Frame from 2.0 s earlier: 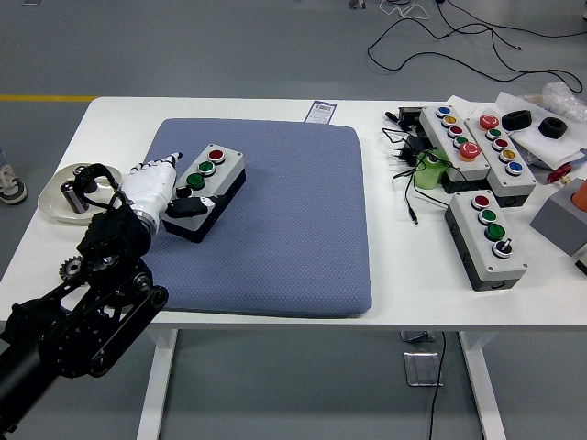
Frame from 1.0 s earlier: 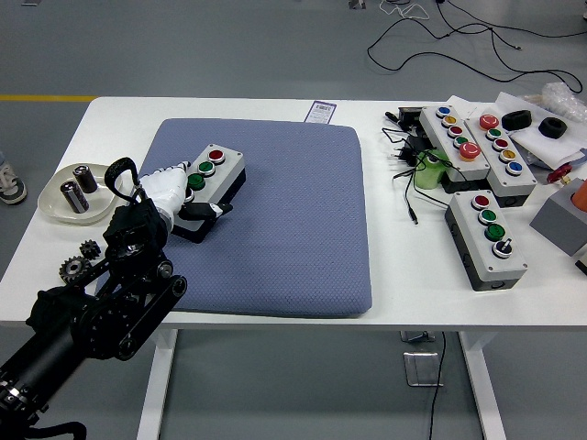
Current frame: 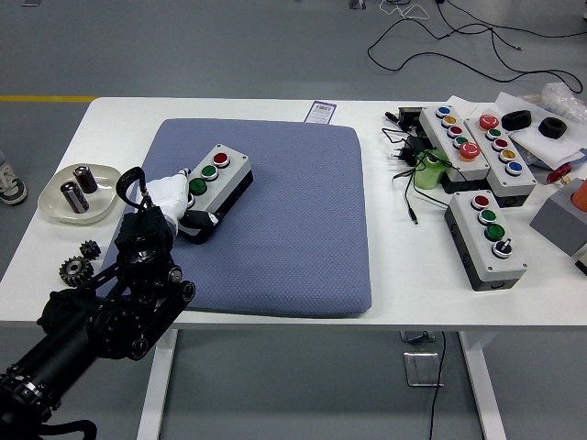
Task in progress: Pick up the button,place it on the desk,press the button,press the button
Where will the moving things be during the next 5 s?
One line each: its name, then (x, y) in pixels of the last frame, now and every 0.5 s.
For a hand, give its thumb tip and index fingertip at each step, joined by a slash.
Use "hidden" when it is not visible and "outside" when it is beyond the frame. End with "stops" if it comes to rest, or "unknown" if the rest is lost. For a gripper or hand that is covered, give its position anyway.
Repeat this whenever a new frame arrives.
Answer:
grey push-button control box: (211, 193) (210, 179) (233, 180) (246, 204) (244, 216) (240, 224) (236, 231) stops
white and black robot hand: (220, 217)/(189, 170) (217, 201)/(184, 157) (229, 206)/(216, 154) (230, 230)/(242, 174) (229, 240)/(243, 185) (225, 247)/(241, 193) (220, 254)/(237, 198) (223, 241)/(235, 177) (243, 159)/(239, 107) (231, 151)/(225, 152) (237, 204)/(227, 202)

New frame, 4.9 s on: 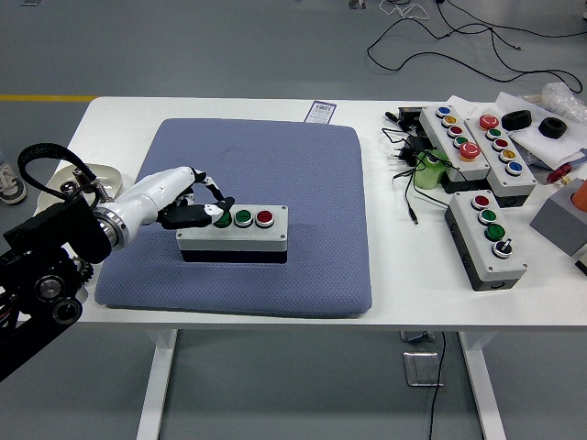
grey push-button control box: (232, 234) (232, 234) (232, 234) (232, 234) (232, 234) (232, 234) (229, 233) (223, 235) (219, 233) stops
white and black robot hand: (233, 200)/(224, 201) (251, 218)/(242, 207) (252, 221)/(244, 214) (254, 228)/(246, 217) (272, 224)/(263, 212) (283, 228)/(273, 215) (279, 226)/(269, 215) (269, 234)/(259, 219) (270, 218)/(260, 205) (209, 147)/(214, 166) (117, 88)/(137, 119)

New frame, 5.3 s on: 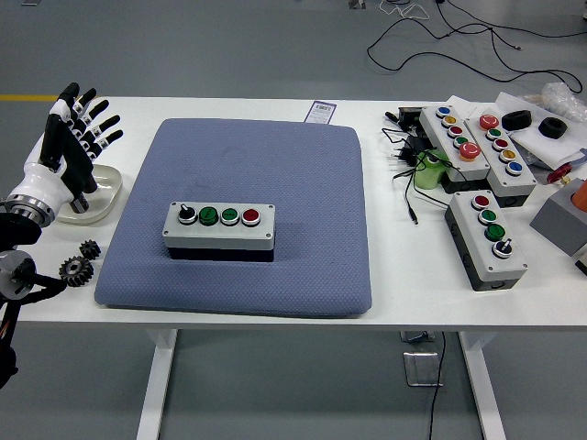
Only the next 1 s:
white and black robot hand: (75, 84)/(94, 91) (75, 85)/(96, 92) (96, 100)/(116, 108)

